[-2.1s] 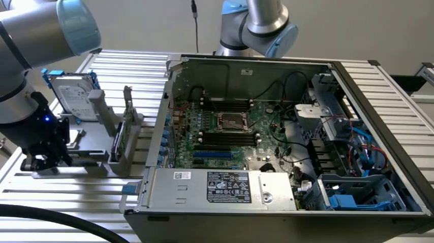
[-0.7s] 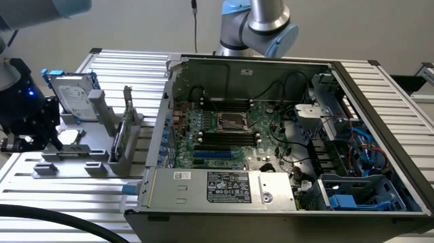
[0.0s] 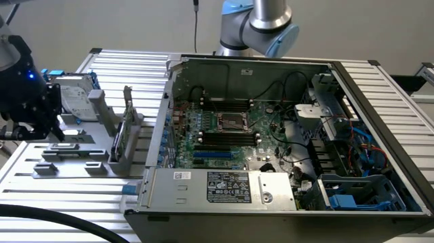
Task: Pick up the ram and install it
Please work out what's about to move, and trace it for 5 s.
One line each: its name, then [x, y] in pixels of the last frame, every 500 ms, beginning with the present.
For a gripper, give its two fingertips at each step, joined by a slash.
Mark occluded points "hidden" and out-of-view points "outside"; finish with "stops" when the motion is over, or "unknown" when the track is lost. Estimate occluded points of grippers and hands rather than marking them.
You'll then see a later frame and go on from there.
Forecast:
green RAM stick: [58, 139] [64, 132] [68, 123] [74, 115] [80, 106] [93, 104] [106, 101] [120, 99] [133, 97] [148, 95] [162, 93]
gripper: [58, 139]/[57, 141] [62, 132]/[61, 133] [67, 124]/[66, 125] [73, 115]/[72, 117] [81, 106]/[80, 108] [92, 100]/[91, 102] [106, 98]/[105, 100] [120, 97]/[120, 98] [135, 96]/[134, 97] [149, 94]/[149, 96] [163, 92]/[163, 94]

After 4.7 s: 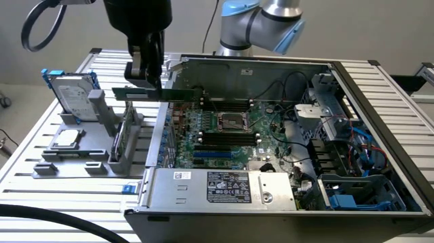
green RAM stick: [153, 95] [168, 93] [181, 91] [195, 89] [205, 87] [213, 87] [218, 89] [223, 91] [227, 92] [231, 96] [235, 99]
gripper: [155, 93]/[154, 95] [169, 92]/[168, 93] [182, 90]/[182, 91] [195, 88]/[195, 89] [206, 86]/[206, 88] [215, 85]/[215, 86] [223, 85]/[223, 86] [227, 87]/[227, 89] [228, 91]/[228, 92] [231, 94]/[231, 96] [235, 97]/[235, 99]

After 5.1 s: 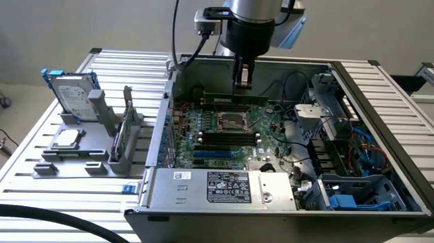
green RAM stick: [236, 99] [236, 100] [236, 100] [235, 100] [235, 101] [235, 101] [235, 103] [234, 106] [233, 110] [232, 113] [232, 117]
gripper: [236, 98]/[236, 99] [237, 99]/[237, 100] [236, 100]/[236, 101] [236, 100]/[236, 101] [236, 100]/[236, 101] [236, 100]/[236, 101] [236, 100]/[236, 101] [236, 103]/[236, 105] [234, 108]/[234, 109] [233, 112]/[233, 113] [233, 116]/[233, 117]

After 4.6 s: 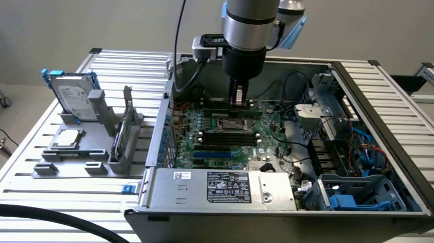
green RAM stick: [232, 114] [232, 117] [231, 120] [231, 124] [231, 127] [230, 130] [230, 132] stops
gripper: [233, 113]/[233, 114] [233, 117]/[233, 118] [232, 120]/[232, 121] [232, 122]/[232, 124] [232, 125]/[232, 126] [231, 128]/[231, 129] [231, 130]/[231, 131] stops

